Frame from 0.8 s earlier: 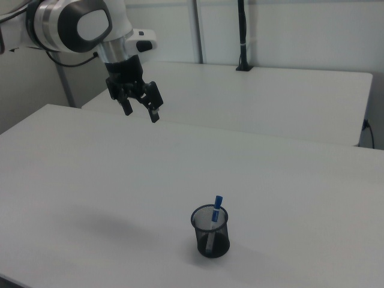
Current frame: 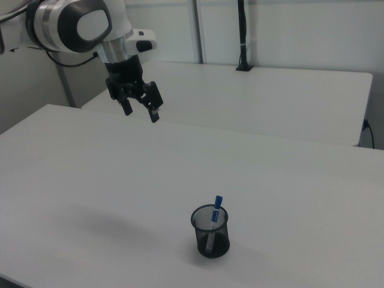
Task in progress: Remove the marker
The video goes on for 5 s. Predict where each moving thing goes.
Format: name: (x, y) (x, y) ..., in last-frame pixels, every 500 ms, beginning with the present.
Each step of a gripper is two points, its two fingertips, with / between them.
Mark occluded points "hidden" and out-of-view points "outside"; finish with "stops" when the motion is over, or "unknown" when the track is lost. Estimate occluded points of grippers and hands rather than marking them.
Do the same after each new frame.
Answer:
blue and white marker: (214, 224) (214, 224) (214, 224) (214, 224) (216, 225) (218, 226) (220, 224) (197, 182) (173, 140) (136, 169) (130, 184)
black mesh pen cup: (211, 231) (211, 231) (211, 231) (211, 231) (215, 232) (219, 233) (222, 235) stops
gripper: (156, 120)/(132, 114) (162, 122)/(135, 118) (191, 136)/(159, 138) (223, 168)/(191, 169) (234, 191)/(207, 190) (232, 200)/(215, 199) (227, 201)/(220, 201) (220, 166)/(214, 165) (181, 115)/(175, 112) (144, 149)/(139, 147) (142, 170)/(137, 168)

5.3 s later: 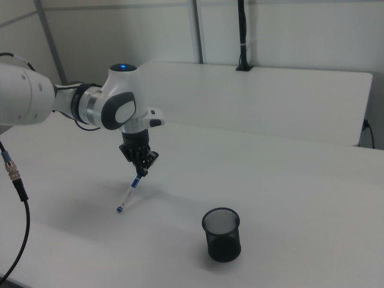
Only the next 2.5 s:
gripper: (145, 175)/(141, 173) (153, 175)/(137, 168) (153, 152)/(131, 143) (145, 128)/(122, 118) (150, 117)/(127, 107) (151, 118)/(128, 109)

